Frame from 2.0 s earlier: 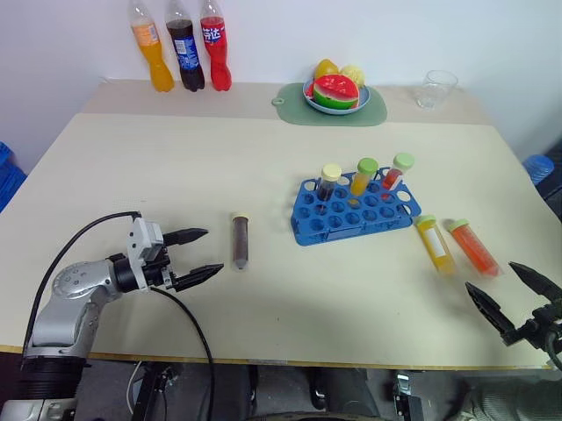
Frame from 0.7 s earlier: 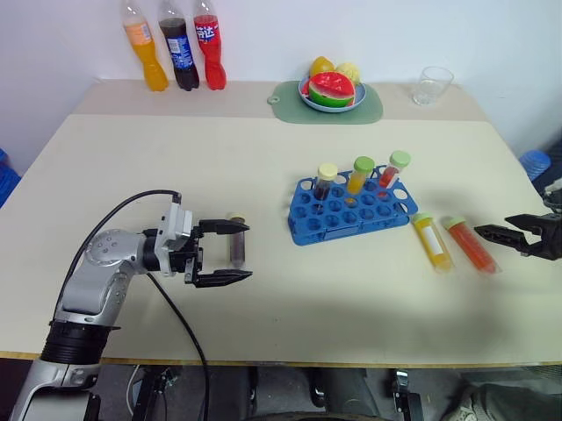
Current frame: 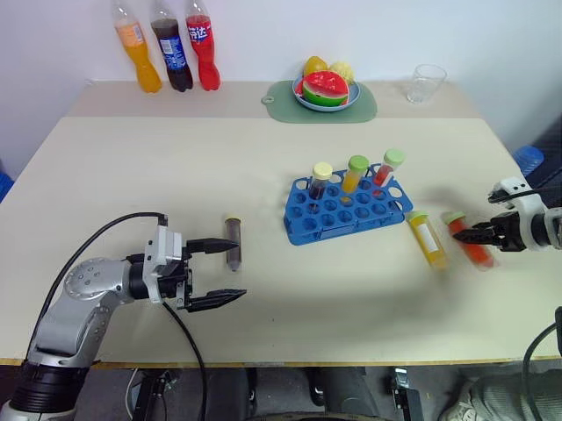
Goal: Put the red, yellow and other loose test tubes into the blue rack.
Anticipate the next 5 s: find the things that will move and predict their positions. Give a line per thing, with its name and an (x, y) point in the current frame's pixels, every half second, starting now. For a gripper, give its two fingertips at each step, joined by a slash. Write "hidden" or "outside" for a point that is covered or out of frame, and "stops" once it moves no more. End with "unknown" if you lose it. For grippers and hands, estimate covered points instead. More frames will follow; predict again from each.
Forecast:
red test tube with green cap: (469, 240) (485, 215) (455, 202) (425, 189) (406, 184) (400, 197) (399, 196) (400, 196) (406, 198) (416, 203) (400, 196)
yellow test tube with green cap: (428, 240) (430, 241) hidden hidden hidden hidden (428, 240) (428, 240) (434, 248) (445, 268) (387, 188)
dark brown test tube with cream cap: (233, 242) (234, 242) (234, 242) (234, 242) (234, 242) (234, 242) (234, 242) (234, 242) (237, 242) (245, 240) (234, 242)
blue test tube rack: (347, 206) (349, 207) (348, 207) (347, 207) (347, 207) (346, 207) (346, 207) (347, 207) (351, 208) (360, 210) (347, 207)
left gripper: (240, 245)/(247, 291) (241, 236)/(251, 281) (243, 228)/(252, 272) (244, 220)/(253, 263) (245, 217)/(254, 259) (244, 219)/(253, 261) (252, 218)/(261, 259) (256, 223)/(264, 265) (252, 226)/(262, 268) (250, 225)/(262, 266) (262, 216)/(270, 256)
right gripper: (452, 236)/(471, 227) (465, 210)/(482, 203) (440, 195)/(459, 190) (414, 180)/(435, 178) (395, 172)/(419, 171) (374, 180)/(409, 169) (407, 219)/(445, 201) (420, 227)/(449, 219) (414, 243)/(433, 235) (422, 267)/(436, 251) (371, 180)/(400, 172)

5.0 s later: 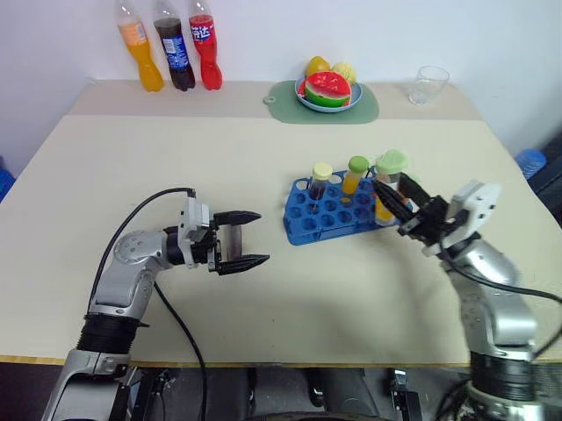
yellow test tube with green cap: (387, 188) (369, 187) (361, 191) (364, 205) (362, 204) (367, 206) (368, 206) (368, 206) (371, 207) stops
dark brown test tube with cream cap: (234, 242) (234, 242) (232, 242) (235, 242) (234, 242) (236, 242) (238, 241) (242, 241) (265, 217) (299, 187) (315, 196)
left gripper: (262, 216)/(270, 256) (260, 215)/(269, 254) (259, 214)/(268, 254) (259, 211)/(270, 251) (217, 168)/(246, 173) (223, 203)/(246, 203) (227, 228)/(258, 222) (234, 237)/(253, 234) (263, 209)/(274, 211) (302, 173)/(309, 182) (316, 185)/(323, 195)
right gripper: (371, 180)/(400, 172) (357, 175)/(381, 172) (350, 181)/(372, 178) (335, 203)/(379, 183) (376, 261)/(400, 225) (369, 259)/(386, 217) (361, 264)/(381, 223) (364, 270)/(385, 229) (366, 264)/(391, 225) (369, 255)/(399, 219) (374, 256)/(408, 223)

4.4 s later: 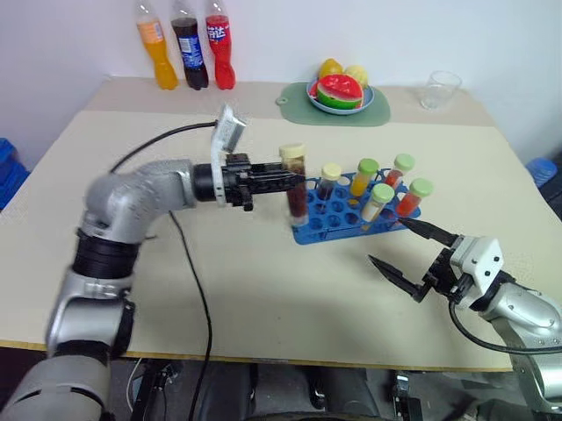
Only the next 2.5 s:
dark brown test tube with cream cap: (296, 185) (311, 195) (327, 204) (336, 214) stops
left gripper: (299, 171)/(306, 179) (313, 183)/(321, 192) (328, 195)/(335, 206) (337, 205)/(343, 218) (300, 187)/(310, 214) (255, 203)/(267, 233)
right gripper: (368, 255)/(398, 218) (373, 256)/(406, 222) (377, 256)/(415, 226) (380, 255)/(420, 227) (389, 262)/(427, 237) (421, 279)/(462, 256)

